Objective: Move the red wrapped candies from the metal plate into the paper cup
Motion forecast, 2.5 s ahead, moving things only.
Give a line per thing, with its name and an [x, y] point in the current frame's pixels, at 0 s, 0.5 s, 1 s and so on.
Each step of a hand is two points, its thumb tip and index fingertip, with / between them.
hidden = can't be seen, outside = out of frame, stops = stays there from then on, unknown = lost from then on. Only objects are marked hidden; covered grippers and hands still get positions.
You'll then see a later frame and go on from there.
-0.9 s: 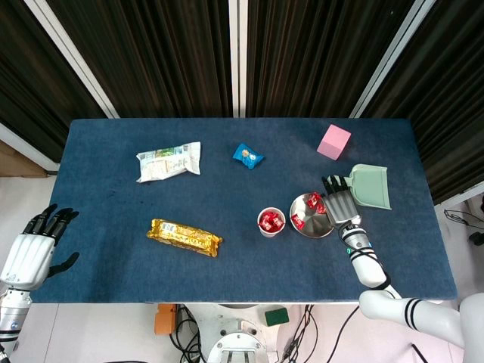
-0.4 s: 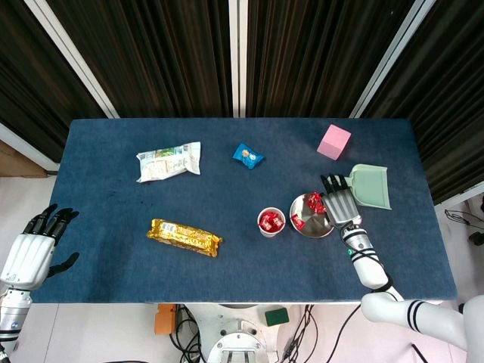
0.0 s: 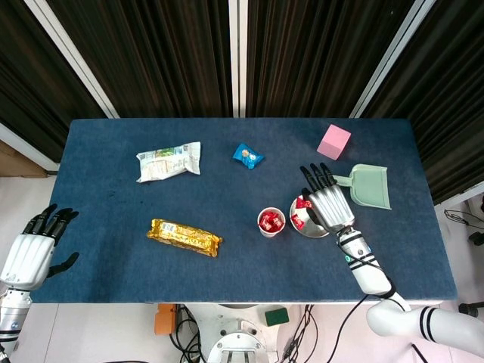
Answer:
red wrapped candy: [303, 203] [275, 212] [269, 212] [268, 215] stops
right robot hand: [309, 209]/[305, 194] [281, 218]/[275, 203] [276, 217]/[268, 202] [275, 220]/[268, 205] [278, 220]/[268, 203] [292, 216]/[275, 187]

